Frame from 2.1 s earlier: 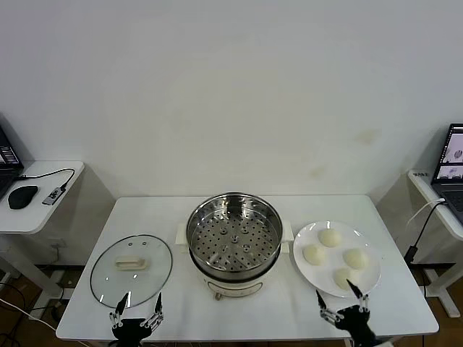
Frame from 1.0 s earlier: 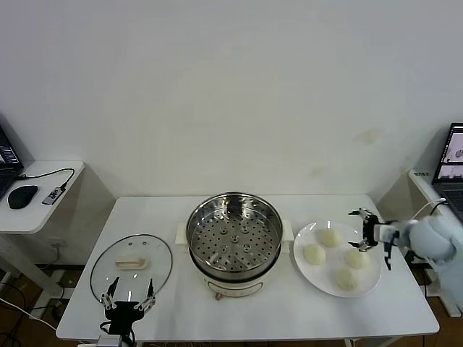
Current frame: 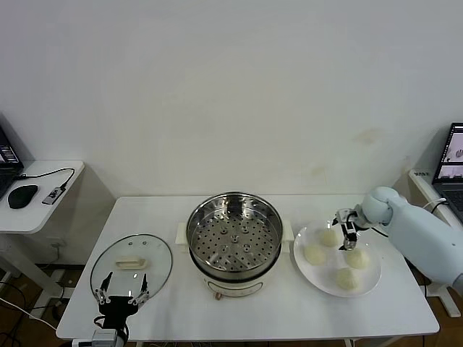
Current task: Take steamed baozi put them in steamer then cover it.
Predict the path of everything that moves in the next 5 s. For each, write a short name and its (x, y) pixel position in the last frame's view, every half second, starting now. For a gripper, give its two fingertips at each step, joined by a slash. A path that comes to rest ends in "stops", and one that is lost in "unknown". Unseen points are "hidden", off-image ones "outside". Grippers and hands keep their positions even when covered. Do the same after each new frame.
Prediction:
white baozi: (330, 237) (330, 237) (331, 235) (325, 218) (299, 190) (251, 194) (231, 207) (229, 214) stops
robot's left gripper: (113, 271)/(146, 273) (113, 270)/(147, 272) (113, 269)/(147, 271) (116, 269)/(149, 271) (116, 270)/(149, 270) (117, 267)/(150, 267) (115, 264)/(149, 264) (114, 262)/(148, 262) (113, 259)/(147, 260) (112, 256)/(147, 257) (111, 255)/(146, 256)
robot's right gripper: (332, 227)/(337, 250) (329, 228)/(333, 247) (331, 229)/(334, 243) (329, 204)/(331, 219) (279, 177)/(285, 193) (232, 195)/(244, 208) (224, 210)/(238, 218) (220, 211)/(242, 219) (238, 188)/(260, 207) (303, 196)/(316, 223) (326, 227)/(335, 254)

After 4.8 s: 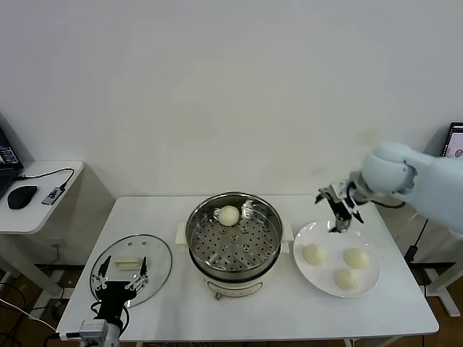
white baozi: (314, 254) (314, 254) (314, 254) (314, 254) (314, 252) (286, 238) (258, 224) (229, 210) (221, 220) (212, 230) (208, 233)
robot's right gripper: (322, 216)/(333, 243) (324, 237)/(332, 263) (312, 241)/(319, 266) (311, 244)/(316, 265) (314, 245)/(317, 261) (320, 212)/(323, 229) (269, 185)/(272, 203) (220, 210)/(222, 229) (207, 224)/(208, 242) (208, 219)/(210, 245) (262, 207)/(269, 235)

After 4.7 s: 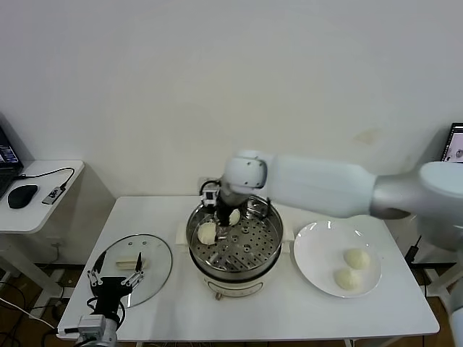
white baozi: (347, 278) (347, 278) (347, 278) (347, 278) (347, 278) (344, 268) (339, 241) (301, 215) (256, 212) (232, 241) (232, 254)
robot's right gripper: (221, 211)/(224, 239) (294, 210)/(303, 238) (345, 239)/(354, 267) (350, 260)/(359, 287) (345, 264)/(353, 291) (345, 269)/(350, 288) (340, 236)/(344, 255) (289, 188)/(294, 208) (234, 213)/(247, 230) (220, 242)/(239, 253) (220, 250)/(244, 260)

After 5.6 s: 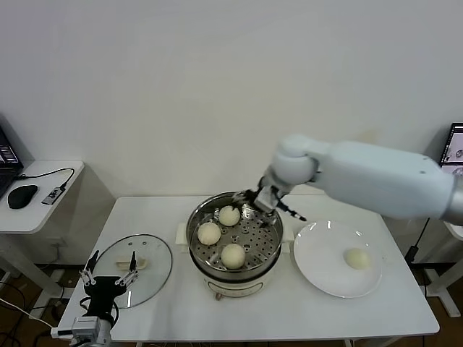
white baozi: (357, 258) (357, 258) (357, 258) (357, 258) (357, 258) (357, 254) (350, 229) (310, 209) (261, 206) (251, 226) (252, 232)
robot's left gripper: (100, 249)/(136, 250) (104, 247)/(139, 249) stops
robot's right gripper: (245, 206)/(267, 227) (321, 204)/(333, 231) (353, 229)/(361, 255) (362, 245)/(368, 271) (358, 248)/(362, 271) (357, 249)/(360, 266) (354, 221)/(356, 237) (305, 190)/(307, 207) (257, 202)/(258, 220) (254, 222)/(254, 239) (255, 218)/(255, 242)

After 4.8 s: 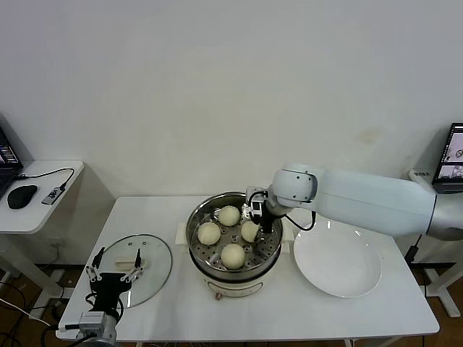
glass lid with cream handle: (132, 271) (132, 271) (132, 271) (132, 271) (132, 271) (132, 271) (132, 271) (132, 271) (132, 271) (128, 270) (116, 262)
robot's left gripper: (106, 246)/(141, 248) (104, 246)/(140, 247) (106, 247)/(142, 248) (107, 249)/(142, 251) (94, 259)/(123, 271) (108, 266)/(120, 284) (121, 254)/(127, 272) (126, 240)/(131, 257) (128, 236)/(132, 252) (129, 243)/(130, 248) (117, 237)/(118, 238)
robot's right gripper: (254, 223)/(255, 242) (256, 209)/(256, 237) (259, 179)/(248, 207) (296, 165)/(270, 184) (373, 210)/(341, 216) (421, 242)/(385, 241) (429, 256)/(393, 252) (427, 261)/(391, 258) (424, 264)/(388, 260) (418, 261)/(383, 259) (407, 255)/(372, 255)

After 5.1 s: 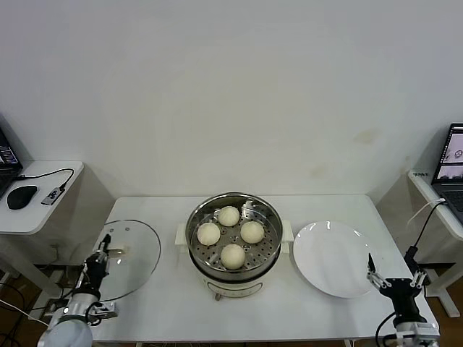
glass lid with cream handle: (114, 260) (112, 233) (162, 219) (203, 218) (225, 225) (234, 230) stops
robot's left gripper: (112, 233)/(113, 234) (109, 202)/(111, 204) (162, 188)/(163, 190) (205, 189)/(205, 191) (230, 195)/(231, 197) (234, 202)/(234, 204) (235, 202)/(235, 204) (236, 200)/(236, 206) (225, 200)/(229, 219) (183, 218)/(205, 239) (138, 271)/(171, 276)
robot's right gripper: (405, 254)/(370, 255) (393, 252)/(359, 254) (383, 251)/(349, 253) (381, 253)/(348, 256) (379, 253)/(346, 256) (379, 253)/(346, 257) (377, 254)/(345, 258) (376, 254)/(344, 258) (378, 257)/(345, 261) (377, 259)/(344, 263) (359, 277)/(327, 282)

